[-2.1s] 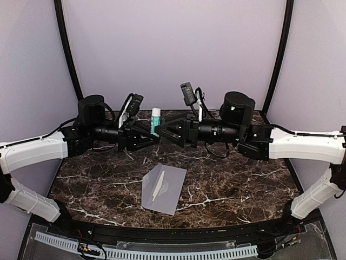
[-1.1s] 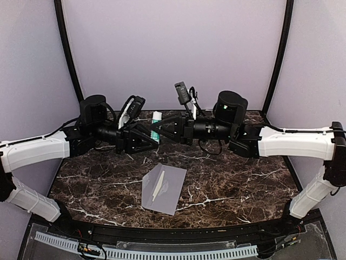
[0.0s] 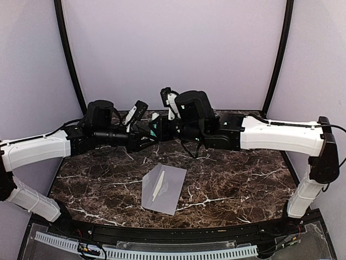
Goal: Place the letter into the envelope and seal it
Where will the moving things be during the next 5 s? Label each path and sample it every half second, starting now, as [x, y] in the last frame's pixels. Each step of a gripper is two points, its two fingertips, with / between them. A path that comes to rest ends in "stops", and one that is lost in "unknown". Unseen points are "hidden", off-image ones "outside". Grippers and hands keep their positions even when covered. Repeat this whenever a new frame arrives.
teal and white glue stick: [154, 127] [156, 128] [156, 128] [155, 127] [155, 127] [155, 124] [153, 122] [151, 120] [150, 119] [152, 121] [154, 128]
robot's left gripper: [156, 138]/[158, 141] [160, 139]/[160, 143] [160, 143]/[157, 146] [159, 143]/[156, 146] [159, 143]/[156, 147] [159, 137]/[159, 140] [153, 132]/[155, 135] [152, 132]/[154, 135] [152, 128]/[154, 131] [157, 138]/[156, 142] [158, 142]/[157, 146]
robot's right gripper: [150, 125]/[155, 124] [153, 123]/[167, 119] [164, 123]/[163, 116] [157, 130]/[155, 126] [152, 127]/[151, 126] [151, 122]/[152, 121] [147, 118]/[151, 117] [146, 120]/[153, 120] [164, 123]/[173, 118] [157, 135]/[159, 128] [152, 132]/[153, 127]

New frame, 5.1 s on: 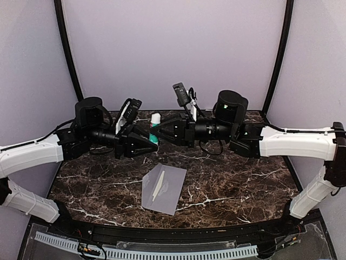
teal and white glue stick: [155, 129] [154, 124] [154, 124] [152, 124] [154, 125] [156, 130] [156, 130] [155, 126] [151, 118] stops
robot's left gripper: [159, 143]/[157, 147] [157, 136]/[157, 140] [154, 134]/[156, 138] [152, 135]/[155, 138] [157, 137]/[158, 141] [159, 145]/[157, 148] [159, 146]/[156, 150] [158, 137]/[158, 141] [151, 130]/[153, 133] [151, 132]/[154, 135] [153, 128]/[154, 131]
robot's right gripper: [151, 131]/[151, 128] [150, 125]/[152, 123] [149, 123]/[153, 122] [147, 125]/[154, 125] [159, 121]/[169, 118] [159, 130]/[162, 121] [154, 132]/[154, 129] [151, 124]/[153, 122] [146, 118]/[150, 117] [146, 122]/[152, 120] [152, 127]/[163, 122]

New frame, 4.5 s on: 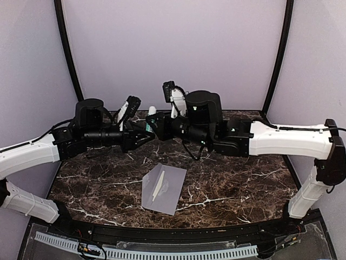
teal and white glue stick: [151, 120] [151, 118] [152, 120] [152, 124] [152, 121] [148, 119] [154, 126] [157, 135] [153, 140] [150, 135] [147, 131]
robot's left gripper: [151, 132]/[153, 135] [152, 126]/[153, 130] [156, 137]/[154, 141] [157, 139]/[154, 143] [157, 136]/[156, 139] [152, 127]/[153, 132] [145, 122]/[146, 132] [152, 127]/[150, 132] [158, 135]/[156, 139] [158, 136]/[157, 138] [156, 129]/[156, 130]
robot's right gripper: [146, 120]/[151, 119] [150, 129]/[162, 124] [155, 127]/[159, 122] [148, 131]/[150, 128] [149, 127]/[150, 125] [144, 121]/[148, 120] [157, 123]/[160, 121] [154, 142]/[155, 139] [151, 146]/[152, 144] [150, 150]/[151, 148] [154, 145]/[158, 138]

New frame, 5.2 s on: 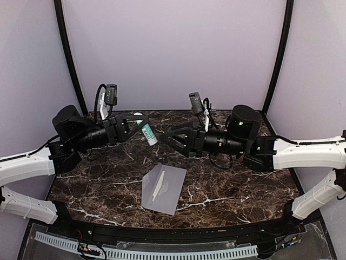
teal and white glue stick: [146, 129] [143, 117] [143, 115] [143, 114] [152, 119] [164, 126] [167, 131] [166, 135] stops
robot's left gripper: [148, 118]/[148, 119] [142, 105]/[141, 105] [143, 104]/[142, 104] [142, 103]/[141, 104] [144, 117]/[144, 117] [150, 130]/[151, 129] [155, 135]/[155, 132] [161, 136]/[160, 133] stops
robot's right gripper: [160, 137]/[165, 132] [149, 129]/[151, 130] [144, 119]/[144, 121] [143, 117]/[143, 118] [159, 110]/[159, 111] [167, 128]/[168, 127] [169, 136]/[170, 135] [168, 138]/[168, 137] [167, 141]/[168, 140] [167, 141]/[168, 139] [166, 136]/[168, 135]

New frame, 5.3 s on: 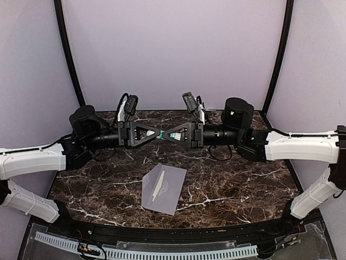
teal and white glue stick: [164, 135] [163, 135] [163, 135] [162, 134] [163, 135] [167, 135] [179, 137] [190, 140] [191, 147] [191, 149] [190, 161]
robot's left gripper: [160, 132]/[159, 131] [160, 133]/[159, 131] [159, 132]/[159, 131] [158, 131]/[157, 130] [158, 132]/[158, 131] [159, 132]/[158, 131] [145, 132]/[149, 128] [136, 172]/[149, 170] [135, 183]/[146, 181] [143, 181]/[149, 181] [150, 178]/[151, 178]
robot's right gripper: [163, 136]/[163, 136] [160, 139]/[161, 139] [160, 138]/[161, 138] [160, 138]/[161, 138] [160, 137]/[161, 137] [160, 136]/[161, 136] [178, 122]/[179, 122] [188, 141]/[190, 140] [188, 148]/[191, 147] [188, 150]/[191, 149] [187, 162]/[190, 161]

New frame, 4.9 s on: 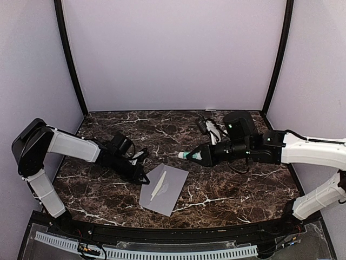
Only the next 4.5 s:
teal and white glue stick: [191, 155] [187, 176] [184, 179] [182, 182] [181, 185] [179, 187] stops
folded cream letter: [159, 185] [162, 181] [163, 184] [164, 187] stops
robot's left gripper: [148, 182]/[148, 182] [154, 178]/[154, 178] [156, 184]/[156, 184] stops
robot's right gripper: [187, 157]/[191, 156] [182, 177]/[186, 176] [178, 185]/[182, 183] [176, 188]/[180, 186] [176, 187]/[180, 186] [176, 189]/[180, 187] [175, 192]/[179, 190] [170, 196]/[174, 194] [170, 195]/[174, 193] [174, 192]/[178, 189]

